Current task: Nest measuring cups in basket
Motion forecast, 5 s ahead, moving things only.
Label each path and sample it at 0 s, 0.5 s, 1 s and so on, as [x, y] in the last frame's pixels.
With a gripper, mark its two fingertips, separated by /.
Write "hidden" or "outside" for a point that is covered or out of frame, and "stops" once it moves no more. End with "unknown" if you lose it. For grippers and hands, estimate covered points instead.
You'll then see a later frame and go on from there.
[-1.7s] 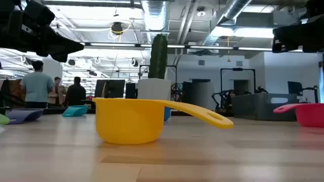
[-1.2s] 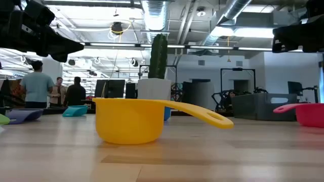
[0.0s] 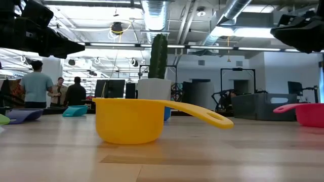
robot's left gripper: [84, 48]/[84, 48] [84, 42]/[84, 42] [88, 48]/[88, 48] [91, 38]/[91, 38] [106, 39]/[106, 32] [141, 39]/[144, 30] [193, 30]/[201, 15] [208, 25]/[217, 9] [210, 19]/[219, 2] [237, 20]/[248, 1] outside
robot's right gripper: [276, 33]/[271, 32] outside [258, 22]/[258, 27] [247, 15]/[247, 19] [237, 17]/[240, 20] [281, 54]/[284, 58] outside outside outside outside outside

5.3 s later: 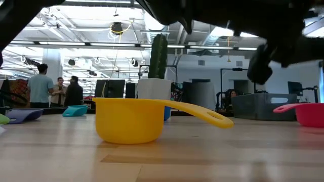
robot's left gripper: outside outside outside outside outside [306, 84]/outside [306, 72]/outside outside outside outside outside

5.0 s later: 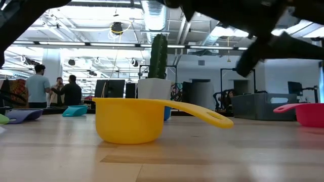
coral measuring cup: hidden hidden [307, 63] [293, 64] [297, 60] [301, 64] [288, 49] [253, 56] [210, 65] [175, 95] [166, 103]
robot's left gripper: outside [270, 37]/[286, 21] [262, 42]/[278, 26] [243, 55]/[257, 45] [248, 60]/[263, 49] [283, 68]/[303, 47] [303, 47]/[304, 45] [237, 52]/[237, 52] [209, 64]/[209, 64] [166, 95]/[166, 95] [153, 106]/[153, 106]
robot's right gripper: outside outside [322, 63]/[323, 64] [299, 63]/[300, 64] [311, 65]/[311, 65] [313, 66]/[313, 66] [296, 45]/[296, 46] [301, 34]/[308, 43] [308, 11]/[319, 31] [297, 17]/[307, 34] [298, 15]/[308, 33]

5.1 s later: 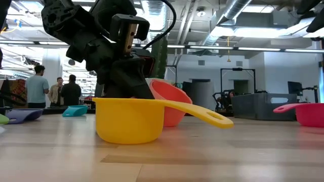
coral measuring cup: [166, 103] [158, 106] [156, 108] [161, 110] stops
robot's left gripper: [153, 106]/[153, 106] [139, 107]/[143, 99] [134, 104]/[139, 96] [130, 98]/[142, 77] [130, 63]/[140, 46] [126, 72]/[137, 61] [146, 64]/[155, 54] [218, 61]/[227, 49] [260, 83]/[271, 74] [269, 98]/[281, 91] [268, 106]/[294, 104]
robot's right gripper: [298, 14]/[308, 33] [298, 14]/[307, 32] [288, 19]/[297, 36] [286, 21]/[296, 37] [280, 21]/[287, 34] [266, 28]/[272, 38] [275, 30]/[281, 38] [288, 33]/[294, 39] [308, 25]/[315, 34] [316, 21]/outside [315, 16]/outside

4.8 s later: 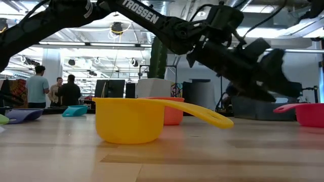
pink measuring cup: [309, 114] [309, 114] [309, 114] [309, 114] [309, 114] [309, 114] [309, 114] [308, 114] [301, 114] [301, 106] [275, 112]
robot's left gripper: [276, 100]/[298, 96] [271, 110]/[298, 109] [281, 107]/[313, 98] [276, 103]/[312, 98] [279, 107]/[315, 103] [283, 111]/[312, 107] [285, 112]/[309, 109] [286, 113]/[298, 111] [279, 117]/[288, 114] [280, 107]/[287, 104] [262, 97]/[265, 96]

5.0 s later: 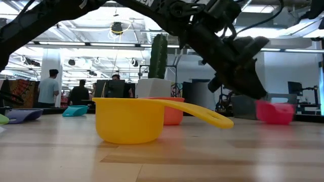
robot's left gripper: [262, 97]/[265, 96] [265, 104]/[277, 95] [268, 109]/[292, 90] [269, 120]/[293, 102] [271, 120]/[296, 100] [266, 121]/[285, 107] [269, 120]/[283, 108] [274, 110]/[286, 98] [276, 106]/[285, 97] [270, 105]/[271, 105] [254, 101]/[257, 98]
robot's right gripper: [313, 19]/outside [313, 17]/outside [317, 26]/outside [318, 50]/outside [309, 96]/[313, 98] [300, 110]/[301, 110] [293, 106]/[294, 107] [287, 97]/[288, 97] [284, 90]/[284, 90] [286, 91]/[286, 92] [285, 84]/[286, 85]

